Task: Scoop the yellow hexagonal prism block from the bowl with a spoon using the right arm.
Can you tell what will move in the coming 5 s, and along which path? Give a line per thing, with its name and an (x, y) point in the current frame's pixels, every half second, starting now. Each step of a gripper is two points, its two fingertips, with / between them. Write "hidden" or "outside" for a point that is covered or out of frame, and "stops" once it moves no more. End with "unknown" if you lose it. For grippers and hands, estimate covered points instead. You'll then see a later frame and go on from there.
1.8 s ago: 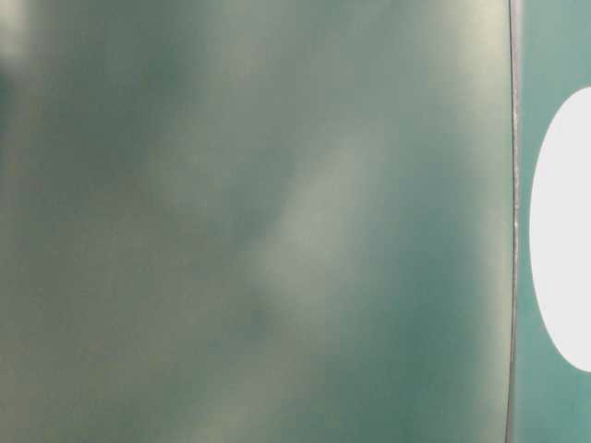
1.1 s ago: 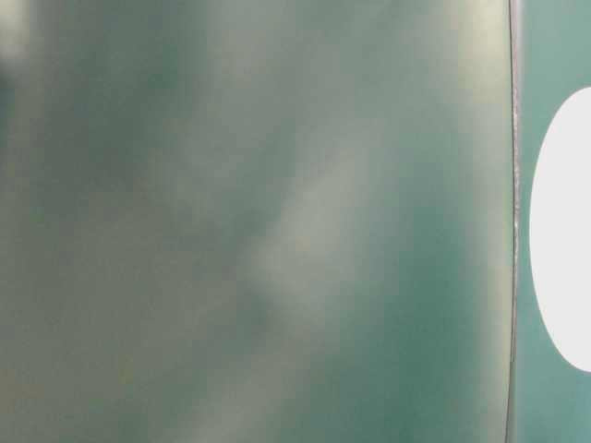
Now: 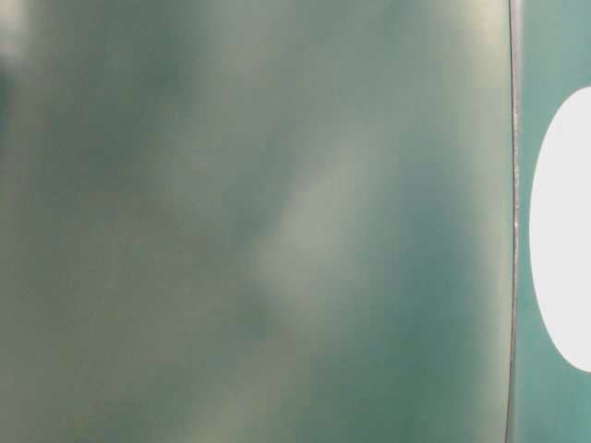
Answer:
red plastic spoon: hidden hidden hidden hidden hidden hidden hidden (524, 71) (475, 108) (483, 139) (530, 148)
robot's right gripper: outside outside outside outside outside outside outside outside/(450, 3) (419, 41)/(411, 59) (441, 89)/(438, 96) (483, 92)/(481, 91)

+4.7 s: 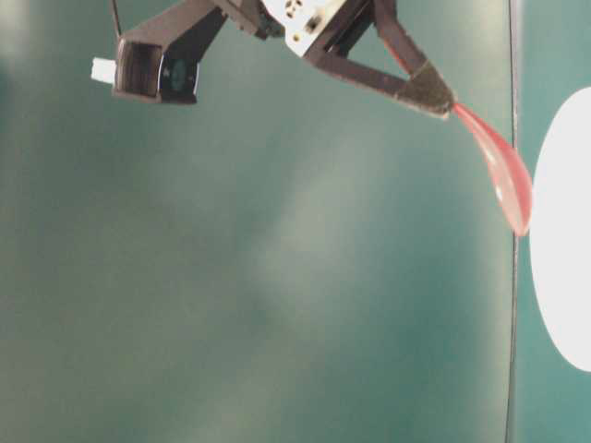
red plastic spoon: (495, 153) (540, 145) (557, 138) (567, 134) (574, 131) (577, 144) (575, 181) (570, 216) (570, 231) (576, 234) (578, 240)
robot's right gripper: (449, 98)/(448, 101) (498, 89)/(494, 88) (503, 103)/(499, 96) (540, 108)/(531, 100) (555, 115)/(542, 107) (562, 144)/(548, 134) (547, 190)/(534, 176) (523, 227)/(514, 208) (530, 233)/(520, 215) (545, 238)/(534, 219) (549, 244)/(538, 224)

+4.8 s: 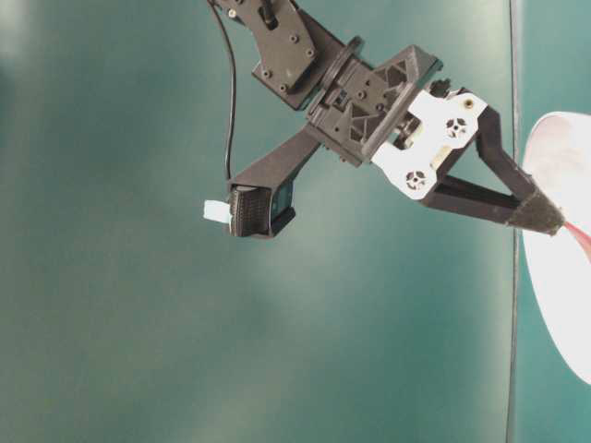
red plastic spoon: (578, 236) (578, 245) (577, 253) (560, 254) (538, 235) (495, 202) (439, 192) (383, 197) (358, 197) (367, 193) (369, 192)
yellow hexagonal block: hidden hidden hidden (567, 308) (540, 282) (493, 243) (435, 229) (378, 234) (351, 234) (360, 230) (362, 229)
robot's right gripper: (547, 243)/(536, 224) (541, 251)/(531, 231) (544, 247)/(534, 227) (512, 229)/(506, 212) (491, 195)/(487, 181) (460, 141)/(460, 136) (376, 132)/(384, 130) (302, 139)/(315, 140) (311, 136)/(323, 137) (319, 132)/(331, 133) (319, 132)/(331, 133)

